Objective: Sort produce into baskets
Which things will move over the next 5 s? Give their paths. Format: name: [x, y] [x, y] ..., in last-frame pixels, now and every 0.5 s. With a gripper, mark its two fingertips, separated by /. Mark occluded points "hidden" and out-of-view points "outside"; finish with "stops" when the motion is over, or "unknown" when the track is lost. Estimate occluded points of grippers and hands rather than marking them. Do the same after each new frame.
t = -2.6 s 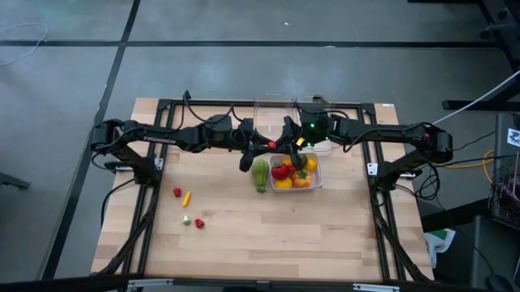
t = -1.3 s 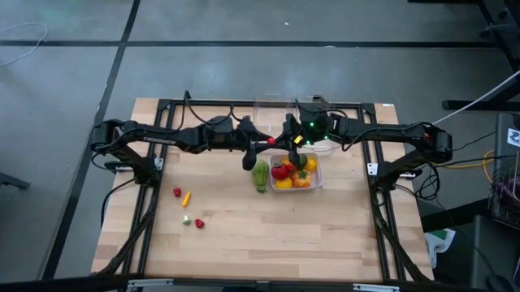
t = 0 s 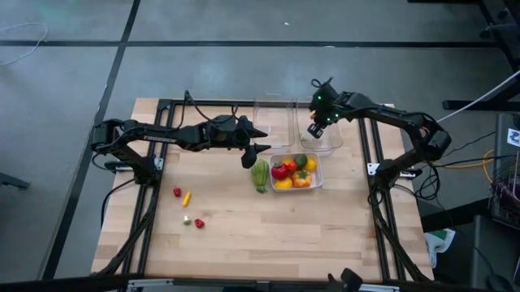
robot's left gripper: [268, 136]/[270, 147] [268, 136]/[270, 147] [268, 136]/[270, 147] [267, 137]/[269, 148] [226, 155]/[230, 165] [194, 177]/[201, 186] [184, 186]/[191, 194] [184, 191]/[191, 199] [185, 192]/[191, 199] stops
robot's right gripper: [315, 122]/[315, 121] [314, 127]/[314, 127] [313, 129]/[314, 128] [312, 131]/[316, 126] [312, 131]/[316, 126] [312, 131]/[316, 126] [312, 131]/[316, 126] [312, 131]/[316, 126] [312, 131]/[316, 126] [319, 137]/[322, 132] [315, 127]/[319, 122]

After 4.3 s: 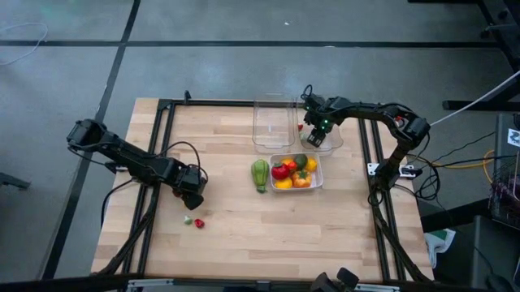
small yellow carrot: hidden [182, 200] [182, 200] [186, 200] [200, 191] [226, 167] [252, 143] stops
robot's left gripper: [186, 193]/[190, 197] [187, 195]/[189, 196] [187, 195]/[189, 197] [191, 196]/[192, 196] [212, 194]/[212, 194] [246, 170]/[246, 170] [254, 138]/[254, 138] [255, 138]/[255, 138] stops
robot's right gripper: [317, 135]/[320, 130] [319, 133]/[322, 127] [314, 126]/[318, 121] [314, 126]/[318, 121] [309, 129]/[312, 124] [301, 119]/[304, 114] [272, 132]/[273, 127] [256, 152]/[256, 145] [253, 152]/[254, 145] stops

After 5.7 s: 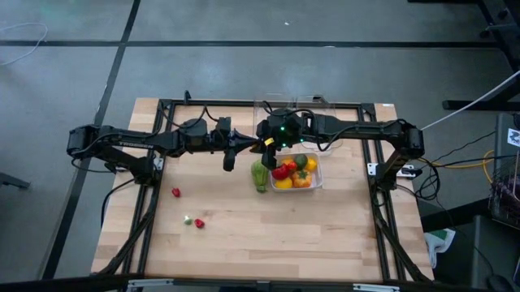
small yellow carrot: [254, 144] hidden hidden hidden hidden hidden [305, 122] stops
robot's left gripper: [256, 141]/[256, 142] [254, 132]/[256, 141] [253, 130]/[256, 140] [253, 132]/[256, 141] [252, 132]/[256, 142] [252, 132]/[256, 142] [251, 136]/[254, 146] [218, 182]/[217, 192] [193, 206]/[193, 217] [187, 213]/[187, 224] [189, 215]/[189, 226]
robot's right gripper: [251, 150]/[251, 147] [252, 147]/[253, 144] [286, 119]/[288, 116] [311, 117]/[313, 114] [310, 121]/[312, 119] stops

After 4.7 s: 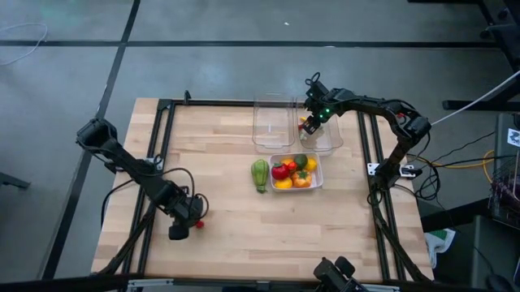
green brussels sprout: hidden hidden hidden hidden hidden [255, 174] [262, 169] [255, 160] [248, 157] [245, 157] [241, 157]
robot's left gripper: [187, 214]/[186, 224] [188, 215]/[188, 225] [188, 218]/[188, 222] [186, 220]/[186, 224] [207, 217]/[206, 221] [247, 180]/[247, 184] [265, 167]/[265, 171] [257, 158]/[258, 162] [241, 156]/[241, 159] stops
robot's right gripper: [310, 124]/[314, 120] [310, 124]/[314, 120] [310, 124]/[314, 120] [310, 123]/[314, 119] [302, 110]/[306, 107] [282, 131]/[284, 127] [266, 165]/[264, 159] [256, 174]/[253, 167] [239, 165]/[238, 157] [236, 164]/[236, 155] [236, 162]/[236, 157]

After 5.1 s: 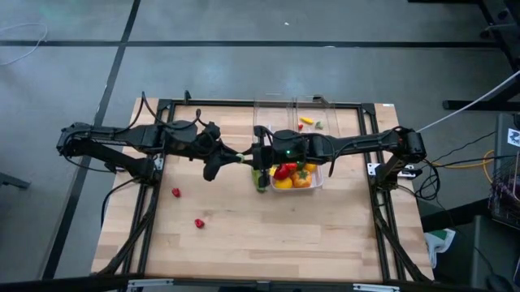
green brussels sprout: [240, 157] [240, 157] [243, 154] hidden hidden hidden hidden hidden [303, 127] stops
robot's left gripper: [240, 155]/[240, 158] [240, 153]/[240, 160] [240, 150]/[240, 161] [238, 152]/[239, 163] [238, 153]/[238, 163] [237, 153]/[238, 163] [229, 162]/[230, 172] [216, 190]/[214, 201] [208, 213]/[203, 223] [202, 218]/[197, 227] [202, 217]/[197, 226]
robot's right gripper: [236, 161]/[236, 158] [236, 161]/[236, 158] [252, 142]/[253, 139] [297, 117]/[298, 115] [317, 125]/[317, 123] [314, 125]/[315, 124] [313, 127]/[314, 125] stops

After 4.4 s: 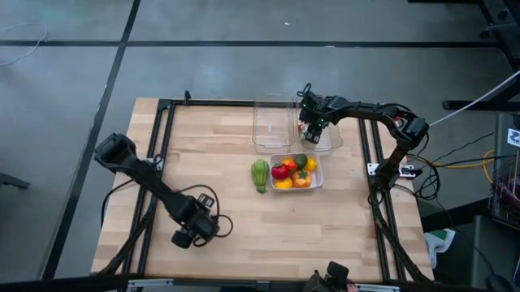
robot's left gripper: [202, 219]/[196, 228] [202, 217]/[197, 226] [202, 217]/[197, 226] [209, 211]/[206, 218] [251, 173]/[249, 180] [283, 143]/[283, 151] [281, 141]/[282, 149] [277, 143]/[278, 151] [277, 143]/[278, 151] [277, 143]/[279, 151] [279, 140]/[281, 148]
robot's right gripper: [312, 129]/[315, 123] [312, 129]/[315, 123] [308, 119]/[311, 112] [309, 111]/[312, 104] [298, 126]/[299, 120] [293, 146]/[291, 140] [289, 150]/[288, 142] [280, 151]/[283, 146] [276, 147]/[280, 143] [276, 143]/[280, 140] [275, 142]/[280, 140]

